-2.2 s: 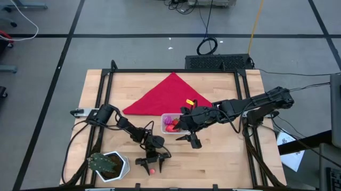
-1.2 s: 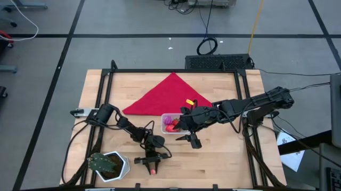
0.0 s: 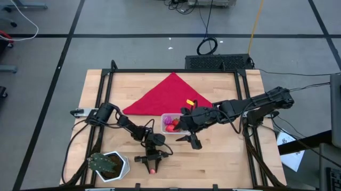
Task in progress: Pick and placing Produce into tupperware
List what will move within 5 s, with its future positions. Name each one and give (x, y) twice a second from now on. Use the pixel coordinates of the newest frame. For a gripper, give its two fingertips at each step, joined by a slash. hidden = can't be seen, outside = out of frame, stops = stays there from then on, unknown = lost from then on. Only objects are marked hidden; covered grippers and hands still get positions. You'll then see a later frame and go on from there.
small pink toy fruit: (152, 171) (155, 171) (157, 170) (157, 169) (157, 169) (156, 167) (158, 164) (160, 147) (166, 124) (168, 112) (167, 111)
robot's left gripper: (155, 173)/(149, 174) (157, 172)/(151, 173) (159, 171)/(153, 173) (157, 171)/(153, 173) (158, 171)/(153, 172) (157, 169)/(153, 170) (160, 166)/(155, 167) (161, 149)/(157, 152) (169, 124)/(166, 128) (170, 113)/(169, 117) (170, 110)/(169, 114)
robot's right gripper: (176, 140)/(174, 130) (177, 141)/(174, 131) (177, 141)/(174, 131) (177, 141)/(174, 131) (176, 141)/(173, 131) (176, 129)/(173, 119) (181, 128)/(178, 117) (185, 125)/(182, 114) (197, 119)/(193, 108) stops

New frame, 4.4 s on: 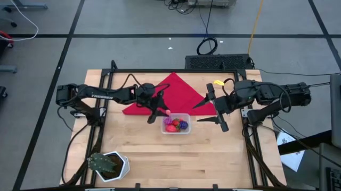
small pink toy fruit: (168, 112) (167, 111) (166, 111) (168, 116) (172, 120) (174, 120) stops
robot's left gripper: (170, 112)/(169, 117) (170, 110)/(169, 114) (170, 109)/(169, 113) (169, 114)/(169, 119) (172, 119)/(171, 124) (173, 120)/(173, 124) stops
robot's right gripper: (197, 120)/(193, 108) (197, 120)/(193, 108) (197, 120)/(193, 109) (196, 110)/(194, 98) (198, 98)/(199, 85) stops

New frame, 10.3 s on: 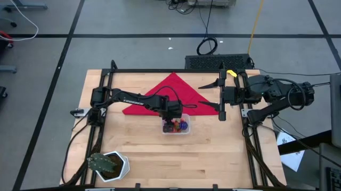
robot's left gripper: (173, 117)/(173, 126) (173, 117)/(173, 126) (166, 122)/(166, 131) (163, 99)/(164, 111) (131, 88)/(129, 102) (121, 94)/(119, 106) (118, 101)/(115, 111) (124, 109)/(122, 118) (127, 113)/(124, 122) (133, 118)/(130, 128) (134, 112)/(132, 122)
robot's right gripper: (198, 100)/(199, 88) (198, 100)/(199, 88) (198, 100)/(199, 88) (203, 97)/(204, 85) (221, 90)/(221, 78) (233, 94)/(232, 83) (228, 99)/(228, 89) (227, 106)/(226, 98) (234, 110)/(232, 101) stops

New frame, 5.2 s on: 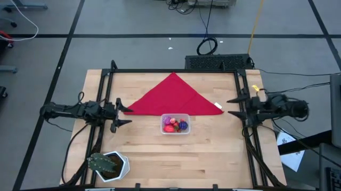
robot's right gripper: (228, 111)/(227, 102) (216, 110)/(217, 102) (215, 110)/(215, 102) (213, 113)/(213, 105) stops

